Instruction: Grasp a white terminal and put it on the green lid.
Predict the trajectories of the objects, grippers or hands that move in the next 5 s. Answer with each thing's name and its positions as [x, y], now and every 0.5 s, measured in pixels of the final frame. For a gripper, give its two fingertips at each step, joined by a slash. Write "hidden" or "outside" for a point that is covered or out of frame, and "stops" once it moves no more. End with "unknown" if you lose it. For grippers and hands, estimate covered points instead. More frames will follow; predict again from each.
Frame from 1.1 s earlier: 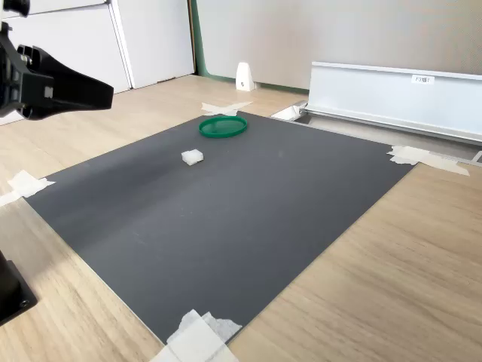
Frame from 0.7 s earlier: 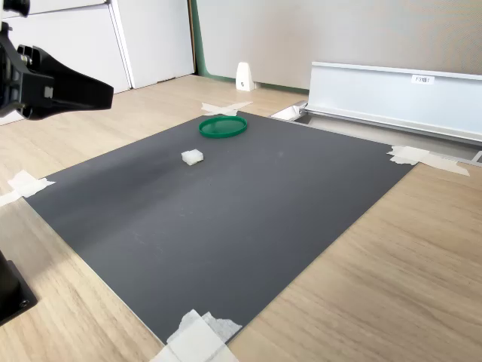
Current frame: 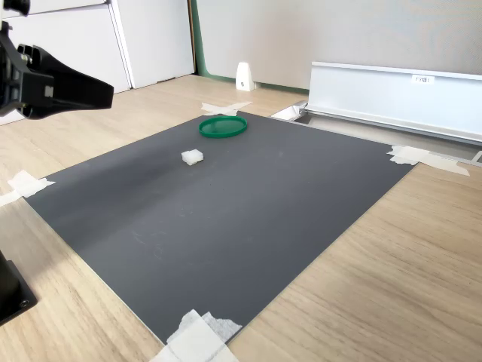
white terminal block: [192, 157] [192, 157] [192, 157] [192, 157] [192, 157] [192, 157] [192, 157] [192, 157] [192, 157] [190, 157] [197, 117]
black gripper: [112, 98]/[111, 95] [130, 93]/[136, 90] [99, 63]/[109, 60] [110, 64]/[133, 60] [147, 69]/[197, 61] [156, 98]/[197, 87] [163, 131]/[198, 117] [168, 159]/[204, 145] [175, 164]/[208, 153] [179, 162]/[203, 154] [188, 122]/[208, 116]

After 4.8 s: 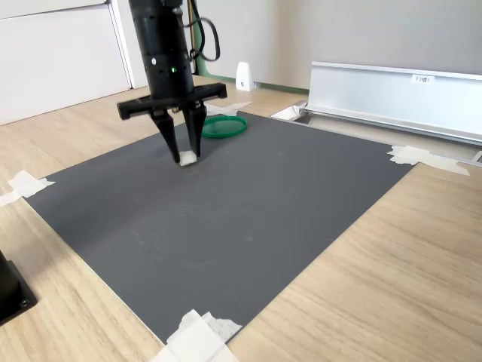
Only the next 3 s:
white terminal block: [188, 158] [212, 57] [219, 91] [213, 111] [215, 121] stops
black gripper: [177, 161]/[198, 156] [203, 62]/[222, 56] [210, 94]/[228, 90] [204, 112]/[224, 108] [203, 114]/[234, 108] [194, 53]/[210, 48] [143, 19]/[150, 16]

